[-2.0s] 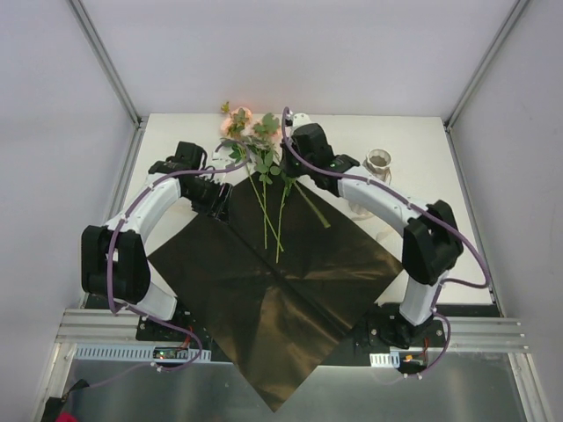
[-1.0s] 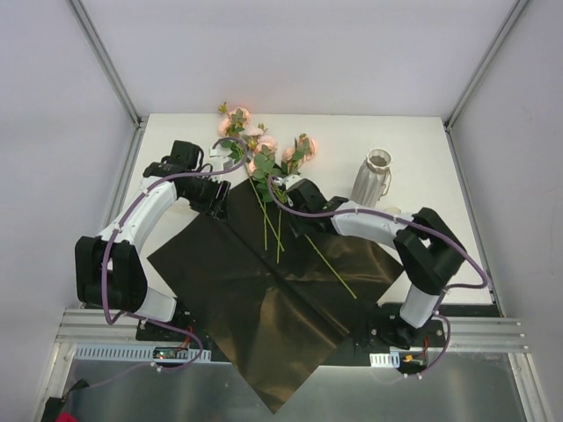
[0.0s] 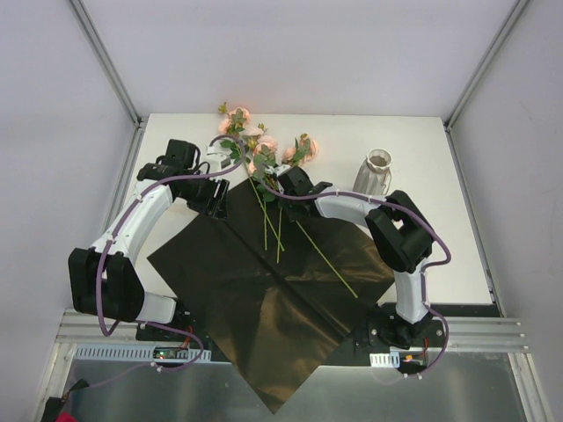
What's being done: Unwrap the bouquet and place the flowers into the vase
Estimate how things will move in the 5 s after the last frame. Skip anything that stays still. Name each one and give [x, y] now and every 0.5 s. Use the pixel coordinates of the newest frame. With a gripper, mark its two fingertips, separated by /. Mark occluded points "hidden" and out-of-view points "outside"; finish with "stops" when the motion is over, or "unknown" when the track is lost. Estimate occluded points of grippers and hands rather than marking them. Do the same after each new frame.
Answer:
peach rose stem with bud: [296, 213] [343, 155] [390, 96] [430, 51] [430, 70] [429, 90] [442, 101] [453, 110] stops
short peach rose stem: [292, 186] [292, 186] [292, 186] [292, 186] [292, 186] [292, 186] [292, 186] [292, 186] [292, 187] [294, 184] [321, 121]
robot's left gripper: [215, 211]/[226, 216] [209, 202]/[221, 207] stops
robot's right gripper: [290, 214]/[292, 213] [292, 160]/[292, 160] [376, 55]/[377, 55] [436, 36]/[437, 36] [424, 59]/[424, 59] [387, 104]/[419, 108] [308, 146]/[336, 140] [281, 188]/[301, 184] [282, 189]/[299, 188] [290, 188]/[290, 188] [301, 121]/[301, 120]

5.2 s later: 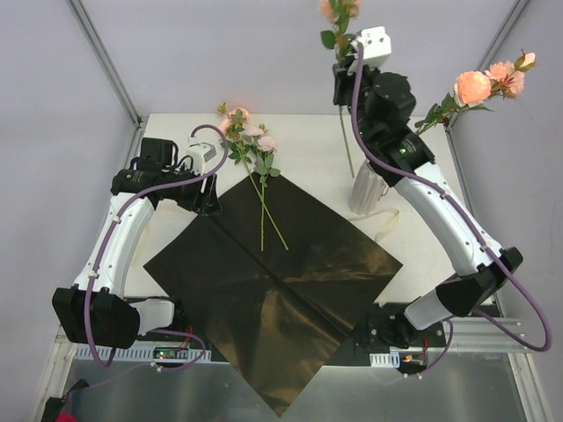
short peach rose stem: [341, 67] [371, 62] [383, 64] [388, 90] [380, 108] [377, 118] stops
long peach rose stem: [250, 167] [250, 167] [250, 167] [250, 167] [250, 167] [250, 167] [249, 167] [249, 168] [247, 170] [249, 157] [304, 120]
robot's right gripper: [337, 65]/[337, 65] [373, 57]/[373, 57] [386, 51]/[386, 51] [371, 92]/[388, 93] [314, 142]/[344, 139] [252, 184]/[265, 176] [243, 189]/[256, 183] [250, 190]/[256, 188] [253, 197]/[255, 196] [257, 175]/[257, 175] [282, 99]/[282, 99]

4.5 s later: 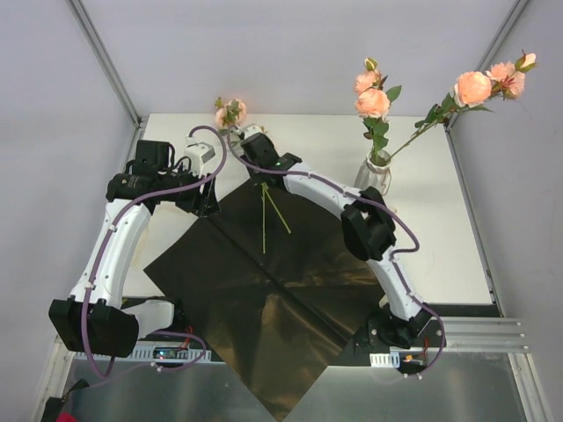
long peach rose stem: [249, 156] [308, 118] [367, 80] [396, 53] [286, 78] [288, 205] [283, 221] [283, 222] [310, 166] [338, 108] [371, 57]
robot's right gripper: [257, 171]/[257, 171] [285, 98]/[285, 98] [371, 56]/[371, 56] [411, 40]/[411, 40] [321, 123]/[321, 123] [303, 223]/[303, 223] [280, 222]/[290, 215] [276, 222]/[286, 216] [276, 217]/[276, 217] [271, 162]/[271, 162] [373, 56]/[373, 56]

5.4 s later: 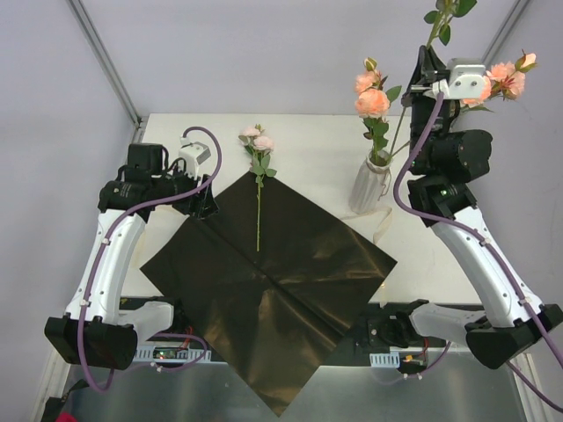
long peach rose stem: [425, 58] [426, 60] [412, 77] [405, 84] stops
pale pink rose stem: [259, 179] [259, 179] [259, 179] [259, 179] [259, 179] [259, 179] [258, 179] [261, 180] [272, 183] [272, 168] [330, 116]
robot's right gripper: [427, 45]/[427, 45] [428, 52]/[428, 52] [387, 89]/[415, 90] [286, 132]/[312, 120] [256, 192]/[273, 183] [250, 186]/[266, 180] [257, 184]/[271, 181] [256, 191]/[266, 188] [276, 194]/[277, 193] [276, 177]/[276, 177] [286, 138]/[286, 138]

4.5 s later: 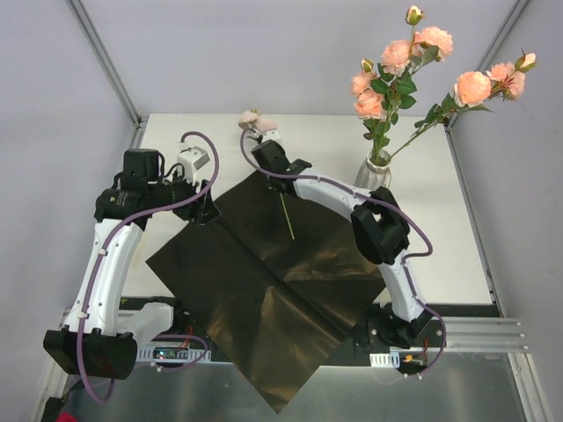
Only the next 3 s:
pale pink rose stem: [272, 167] [334, 112] [396, 58] [399, 67] [401, 77] [390, 121] [386, 134]
robot's right gripper: [276, 176]/[276, 175] [287, 133]/[287, 133] [388, 64]/[389, 63] [395, 82]/[396, 82] [398, 98]/[398, 98] [383, 115]/[417, 118] [339, 165]/[373, 158]

